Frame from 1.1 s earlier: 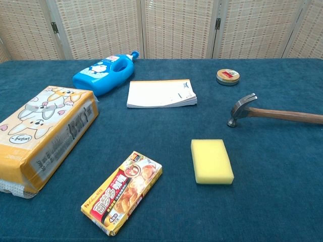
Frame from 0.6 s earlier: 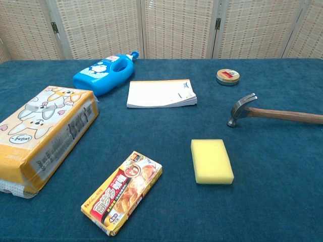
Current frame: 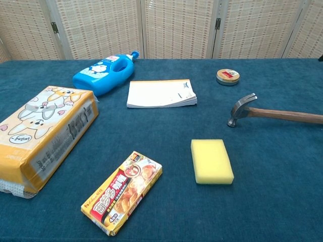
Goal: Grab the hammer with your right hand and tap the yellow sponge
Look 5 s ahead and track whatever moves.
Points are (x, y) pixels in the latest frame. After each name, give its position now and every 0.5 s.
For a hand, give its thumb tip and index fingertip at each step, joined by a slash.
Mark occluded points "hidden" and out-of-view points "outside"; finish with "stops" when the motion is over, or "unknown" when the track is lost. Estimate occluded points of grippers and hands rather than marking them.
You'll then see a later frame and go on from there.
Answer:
claw hammer with wooden handle: (273, 113) (273, 113) (273, 113) (273, 114) (273, 114) (273, 114) (273, 113) (275, 106) (274, 99) (260, 112) (252, 127)
five-fingered robot hand: (322, 85)/(318, 60) (294, 106)/(273, 81) (276, 116)/(261, 95) (270, 121)/(258, 108) (267, 122)/(256, 117) (267, 125)/(256, 122) (268, 124)/(257, 120) (272, 119)/(260, 116) (277, 112)/(263, 110) (263, 127)/(247, 125) (256, 142)/(239, 141)

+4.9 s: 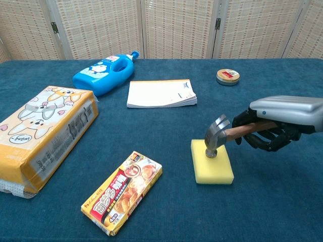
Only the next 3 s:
claw hammer with wooden handle: (251, 129) (255, 119) (253, 133) (260, 109) (265, 107) (271, 121) (271, 137)
five-fingered robot hand: (255, 144)/(238, 143) (259, 136)/(242, 134) (256, 148)/(239, 148) (263, 123)/(248, 122) (255, 116)/(246, 111) (273, 103)/(255, 67) outside

